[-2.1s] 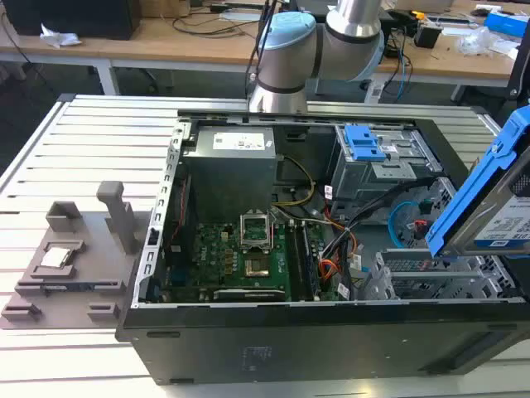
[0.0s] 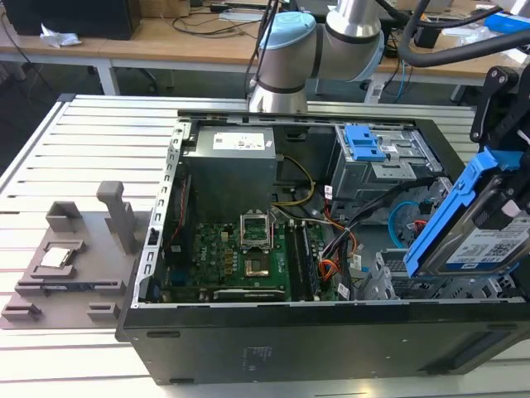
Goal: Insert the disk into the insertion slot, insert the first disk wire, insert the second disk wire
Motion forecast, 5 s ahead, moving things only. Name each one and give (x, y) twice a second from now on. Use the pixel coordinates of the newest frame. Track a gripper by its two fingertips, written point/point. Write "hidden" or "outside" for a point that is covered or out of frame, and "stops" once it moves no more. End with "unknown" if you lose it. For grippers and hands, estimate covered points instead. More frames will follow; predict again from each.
hard disk in blue caddy: (497, 219) (488, 216) (478, 213) (471, 213) (467, 217) (464, 219) (460, 223) (456, 226) (452, 231) (448, 235) (443, 242)
gripper: (473, 196)/(488, 219) (465, 199)/(479, 222) (456, 193)/(470, 215) (450, 192)/(463, 213) (447, 194)/(459, 215) (444, 197)/(456, 219) (441, 202)/(453, 223) (439, 206)/(450, 227) (437, 209)/(448, 230) (435, 212)/(446, 233) (433, 216)/(443, 236)

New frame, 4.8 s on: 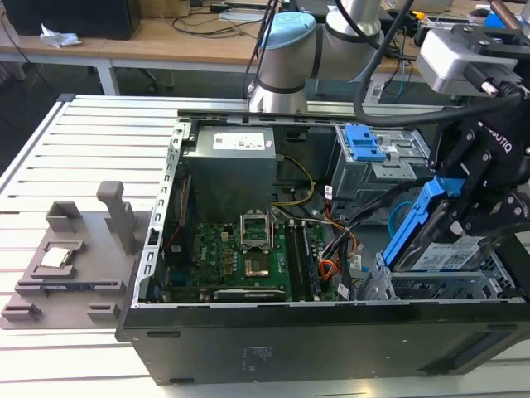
hard disk in blue caddy: (446, 238) (438, 249) (431, 259) (424, 270) (417, 280) stops
gripper: (433, 214)/(444, 235) (432, 216)/(443, 237) (432, 214)/(445, 239) (431, 213)/(445, 240) (436, 223)/(439, 230) (438, 226)/(438, 227) (442, 225)/(442, 226) (447, 227)/(447, 228) (442, 237)/(442, 237) (439, 242)/(439, 242) (439, 242)/(439, 243)

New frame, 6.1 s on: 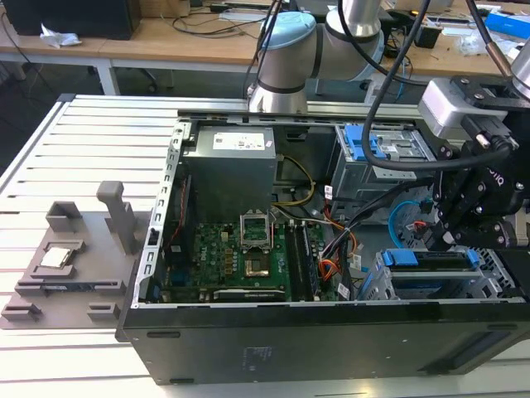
gripper: (439, 242)/(439, 243) (453, 236)/(453, 237) (446, 220)/(446, 220) (447, 217)/(447, 218) (441, 213)/(449, 226) (437, 219)/(444, 232) (436, 220)/(443, 234) (436, 221)/(443, 234) (438, 225)/(440, 230) (439, 228)/(442, 233) (448, 236)/(451, 240)

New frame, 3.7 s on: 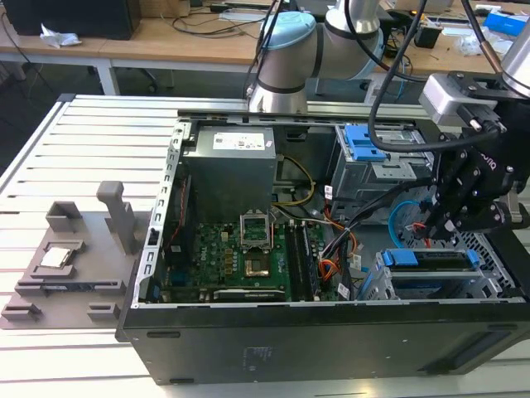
red power wire with black connector: (422, 232) (421, 233) (422, 235) (425, 237) (428, 239) stops
gripper: (437, 223)/(442, 232) (438, 225)/(440, 230) (442, 233)/(445, 237) (449, 236)/(452, 241) (452, 238)/(454, 243) (453, 242)/(456, 247) (455, 245)/(457, 250) (455, 247)/(458, 251) (458, 238)/(464, 249) (466, 226)/(472, 235) (476, 219)/(477, 220)

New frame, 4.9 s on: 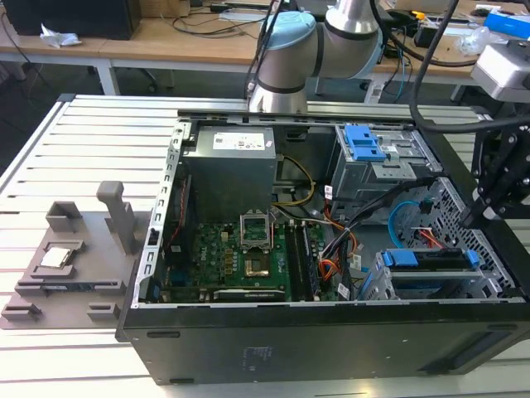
gripper: (476, 220)/(476, 220) (476, 219)/(477, 220) (474, 216)/(479, 223) (467, 206)/(476, 220) (453, 201)/(462, 215) (434, 188)/(441, 201) (431, 191)/(439, 203) (425, 194)/(434, 206) (420, 198)/(429, 210) (423, 202)/(426, 206) (424, 203)/(426, 207)

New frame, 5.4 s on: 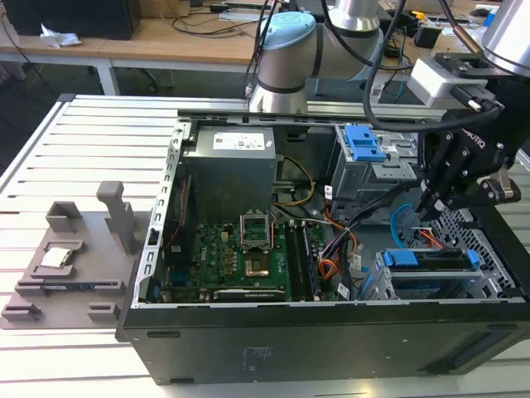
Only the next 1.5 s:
blue SATA data cable: (405, 221) (406, 225) (407, 229) (409, 234)
gripper: (429, 214)/(433, 218) (439, 236)/(443, 240) (439, 246)/(442, 250) (436, 243)/(439, 248)

